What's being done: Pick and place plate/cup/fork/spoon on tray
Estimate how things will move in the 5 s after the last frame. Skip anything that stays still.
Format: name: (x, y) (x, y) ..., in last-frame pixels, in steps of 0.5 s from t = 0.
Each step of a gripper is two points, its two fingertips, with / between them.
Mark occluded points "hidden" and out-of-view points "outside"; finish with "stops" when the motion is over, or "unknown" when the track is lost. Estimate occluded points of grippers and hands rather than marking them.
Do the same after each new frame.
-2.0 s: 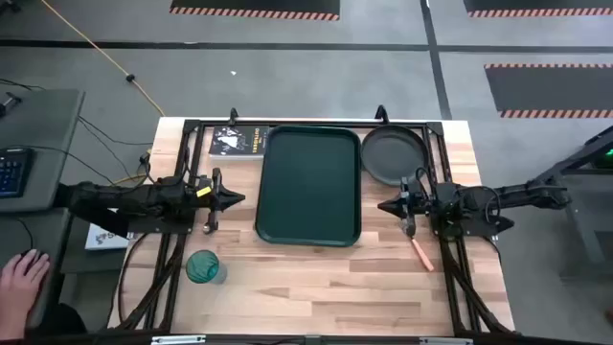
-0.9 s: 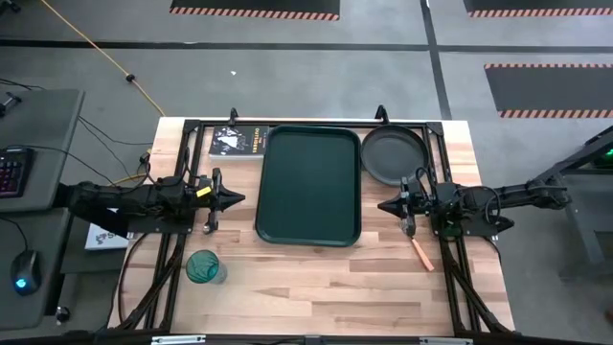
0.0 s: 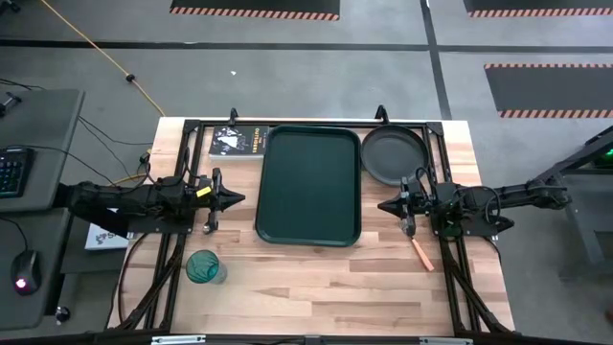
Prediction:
robot's left gripper: (245, 198)/(245, 198) (245, 198)/(245, 198) (245, 198)/(245, 198) (245, 198)/(245, 198) (245, 198)/(245, 198) (245, 198)/(245, 198) (245, 198)/(245, 198) (245, 198)/(245, 198) (245, 198)/(245, 198) (253, 177)/(255, 183) (273, 174)/(276, 185)

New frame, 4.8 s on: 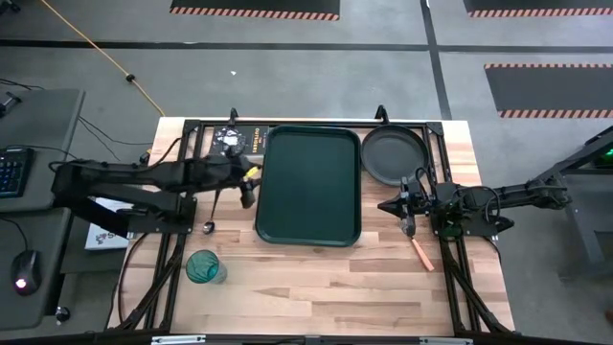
dark round plate: (395, 155) (395, 155) (395, 155) (395, 155) (395, 155) (395, 155) (397, 153) (335, 150) (324, 156) (313, 162) (310, 163)
robot's left gripper: (264, 168)/(268, 179) (276, 173)/(278, 184) (269, 165)/(272, 176) (270, 169)/(272, 180) (271, 172)/(272, 182) (271, 171)/(272, 181) (270, 170)/(271, 181) (255, 177)/(251, 189) (249, 182)/(244, 195) stops
robot's right gripper: (378, 207)/(378, 207) (380, 193)/(380, 193) (380, 159)/(381, 158) (376, 178)/(385, 172) (372, 184)/(380, 178) (377, 183)/(384, 176) (379, 175)/(379, 175) (326, 181)/(326, 181) (312, 194)/(312, 194) (311, 195)/(311, 192) (307, 203)/(307, 189)

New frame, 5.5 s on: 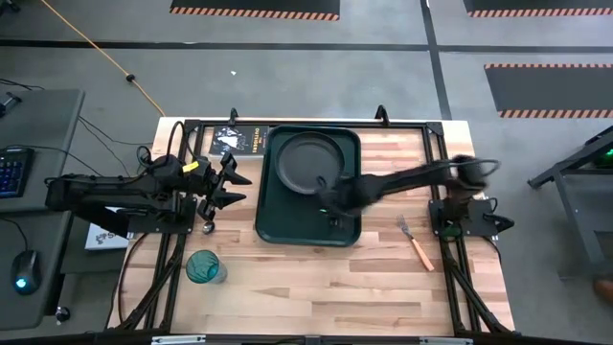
robot's left gripper: (251, 184)/(246, 196) (254, 182)/(250, 195) (255, 184)/(251, 197) (255, 185)/(252, 197) (244, 237)/(237, 248) (218, 253)/(211, 265) (217, 250)/(210, 262) (217, 251)/(209, 263) (220, 255)/(213, 266) (220, 255)/(212, 267) (214, 257)/(213, 259)
robot's right gripper: (334, 219)/(337, 204) (319, 192)/(323, 176) stops

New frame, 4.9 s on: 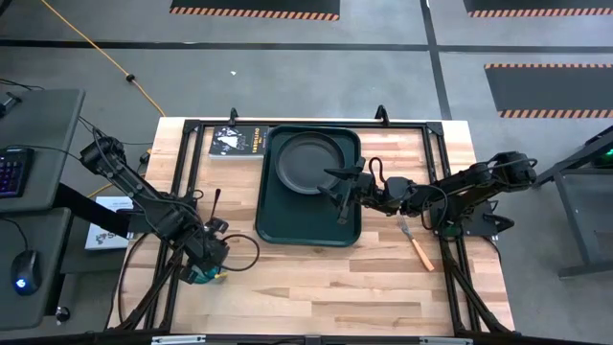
translucent teal cup: (202, 267) (219, 259) (251, 227) (275, 203) (273, 204) stops
robot's left gripper: (215, 256)/(212, 260) (226, 241)/(226, 241) (259, 194)/(259, 194) (273, 193)/(273, 193) (274, 197)/(274, 197) (274, 194)/(271, 201) (274, 191)/(270, 204) (258, 183)/(255, 198) (261, 162)/(261, 179) (262, 174)/(260, 190) (261, 175)/(259, 191)
robot's right gripper: (319, 188)/(324, 172) (319, 187)/(324, 171) (320, 183)/(326, 168) (320, 183)/(326, 168) (320, 183)/(327, 168) (320, 183)/(327, 168) (320, 183)/(327, 168) (320, 183)/(327, 168) (320, 184)/(326, 168) (320, 184)/(326, 169) (334, 195)/(342, 182)

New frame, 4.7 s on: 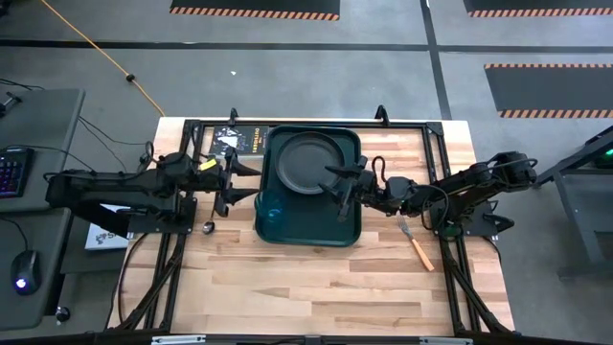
fork with wooden handle: (416, 243) (416, 243) (416, 243) (416, 243) (416, 243) (409, 238) (368, 218) (330, 201) (314, 201) stops
robot's right gripper: (320, 184)/(326, 169) (365, 211)/(376, 200) (413, 242)/(427, 234) (416, 256)/(429, 248) (418, 254)/(422, 252) (419, 250)/(420, 249) (383, 217)/(384, 215) (345, 204)/(345, 202) (325, 206)/(325, 205) (321, 204)/(321, 199) (322, 205)/(322, 199)

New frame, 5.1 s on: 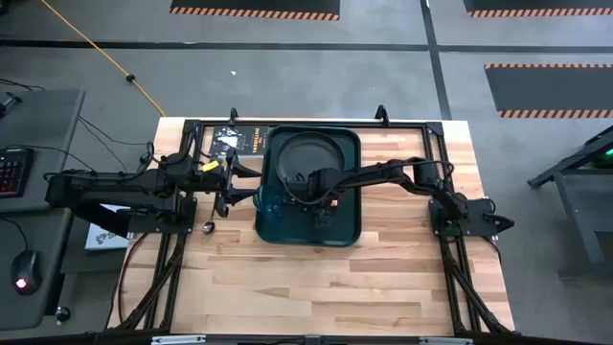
robot's left gripper: (261, 176)/(259, 191) (261, 176)/(259, 191) (262, 176)/(259, 191) (262, 177)/(260, 192) (256, 163)/(261, 174) (211, 181)/(222, 186) (209, 198)/(219, 203) (213, 204)/(221, 208) (225, 210)/(232, 215) (218, 215)/(224, 220) (216, 218)/(222, 223)
robot's right gripper: (322, 207)/(322, 200) (325, 209)/(326, 200) (334, 206)/(336, 198) (327, 170)/(330, 161) stops

